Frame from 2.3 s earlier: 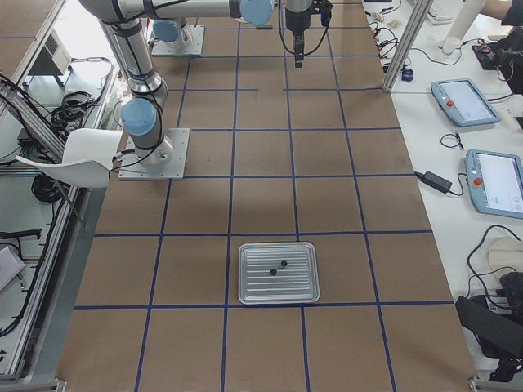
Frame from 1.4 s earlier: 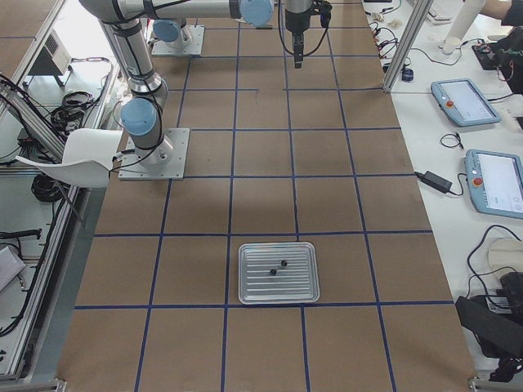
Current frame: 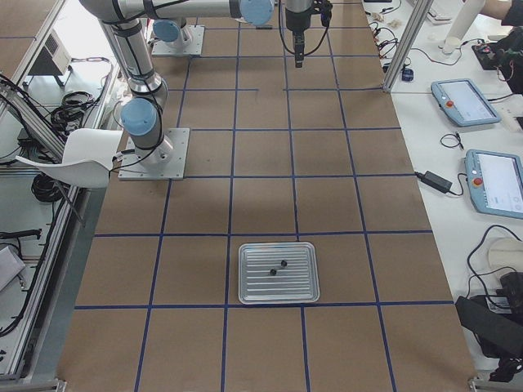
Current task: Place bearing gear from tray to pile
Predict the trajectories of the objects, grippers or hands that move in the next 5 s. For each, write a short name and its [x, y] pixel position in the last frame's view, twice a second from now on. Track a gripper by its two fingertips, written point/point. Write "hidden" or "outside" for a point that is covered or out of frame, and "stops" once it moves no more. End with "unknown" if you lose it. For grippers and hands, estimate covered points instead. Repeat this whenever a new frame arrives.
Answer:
small black bearing gear: [284, 263] [284, 263] [284, 263] [284, 263] [284, 263] [284, 263] [284, 263] [284, 263] [284, 263] [284, 263] [298, 232]
robot's right gripper: [298, 50]/[299, 67] [298, 49]/[299, 66] [297, 51]/[298, 68] [298, 55]/[299, 71] [298, 103]/[304, 122] [292, 180]/[305, 203] [285, 245]/[303, 265] [281, 255]/[297, 272] [279, 256]/[293, 270] [281, 260]/[289, 268] [282, 263]/[287, 267]

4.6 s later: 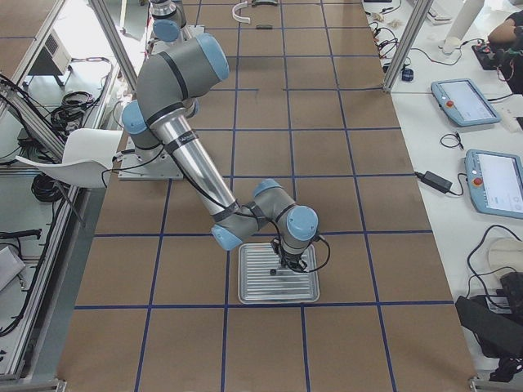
small black bearing gear: [284, 263] [300, 227] [317, 192] [313, 144] [304, 98] [290, 88] stops
robot's left gripper: outside outside outside outside outside outside outside outside/[286, 8] [294, 40]/[296, 50] [293, 70]/[294, 82] [288, 81]/[290, 93]
robot's right gripper: [281, 261]/[289, 268] [284, 261]/[289, 265] [313, 201]/[319, 205] [317, 129]/[321, 132] [301, 95]/[304, 98] [288, 85]/[290, 88] [288, 80]/[291, 90] [290, 69]/[295, 81] [283, 59]/[286, 72] [280, 48]/[282, 64] [280, 47]/[280, 62]

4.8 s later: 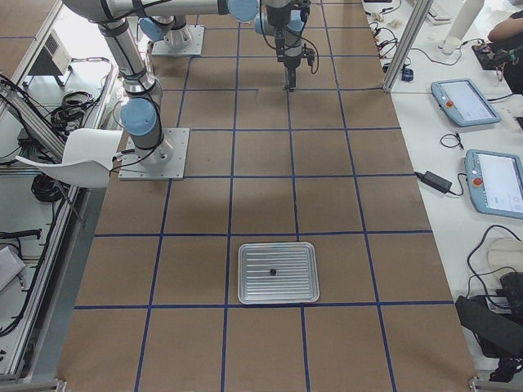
small black bearing gear: [286, 87] [287, 89] [288, 89] [288, 87] [288, 85] hidden hidden hidden hidden [261, 18] [261, 18]
robot's left gripper: [290, 79]/[292, 91] [287, 83]/[289, 93] [286, 85]/[286, 93] [285, 87]/[286, 92] [287, 84]/[288, 88] [290, 54]/[291, 58] [282, 22]/[282, 26] [264, 11]/[264, 14] [258, 15]/[258, 18] [266, 14]/[265, 20] [285, 12]/[285, 21]
robot's right gripper: [280, 46]/[281, 62] [280, 47]/[280, 62] [279, 47]/[280, 62] [279, 47]/[280, 62] [279, 47]/[280, 62] [280, 47]/[281, 63] [292, 70]/[294, 86] [285, 139]/[288, 162] [281, 211]/[291, 236] [276, 249]/[284, 274] [274, 258]/[283, 282]

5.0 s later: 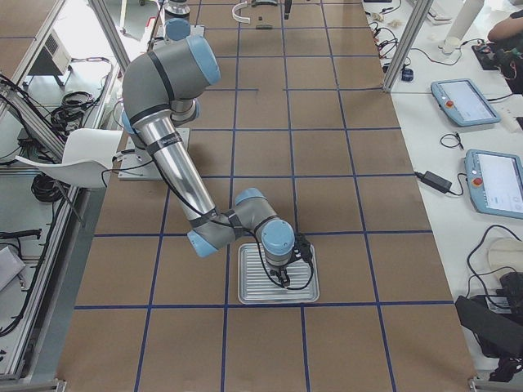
small black bearing gear: [273, 272] hidden hidden hidden [296, 242] [293, 192] [291, 141] [289, 95] [284, 92] stops
robot's left gripper: [285, 11]/[284, 20] [288, 30]/[290, 39] [283, 42]/[287, 52] [283, 45]/[287, 55] [283, 47]/[286, 56] [283, 48]/[286, 57] [282, 50]/[286, 59] [281, 51]/[284, 60] [283, 51]/[287, 60] [284, 52]/[288, 61] [284, 65]/[288, 75]
robot's right gripper: [275, 258]/[283, 282] [272, 263]/[279, 280] [270, 268]/[275, 280] [271, 271]/[274, 277] [296, 232]/[299, 238] [319, 150]/[322, 155] [299, 102]/[300, 106] [289, 92]/[289, 96] [283, 89]/[282, 94] [291, 80]/[289, 95] [293, 71]/[294, 86]

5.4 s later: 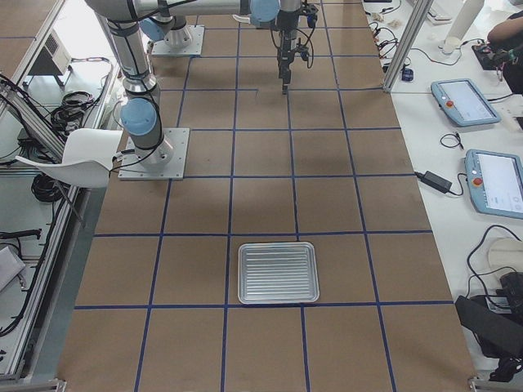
robot's left gripper: [281, 79]/[284, 90] [282, 85]/[286, 96] [283, 89]/[285, 97] [283, 92]/[284, 95] [288, 75]/[289, 78] [290, 30]/[290, 32] [276, 6]/[276, 8] [261, 10]/[260, 12] [259, 13]/[258, 15] [260, 14]/[260, 16] [266, 7]/[264, 13]

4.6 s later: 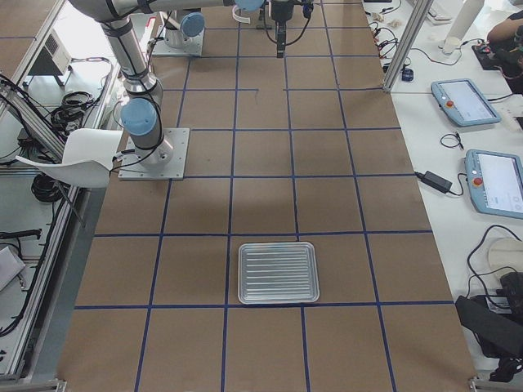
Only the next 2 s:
robot's left gripper: [261, 13]/[260, 16] [267, 7]/[266, 12] [285, 1]/[285, 9] outside outside

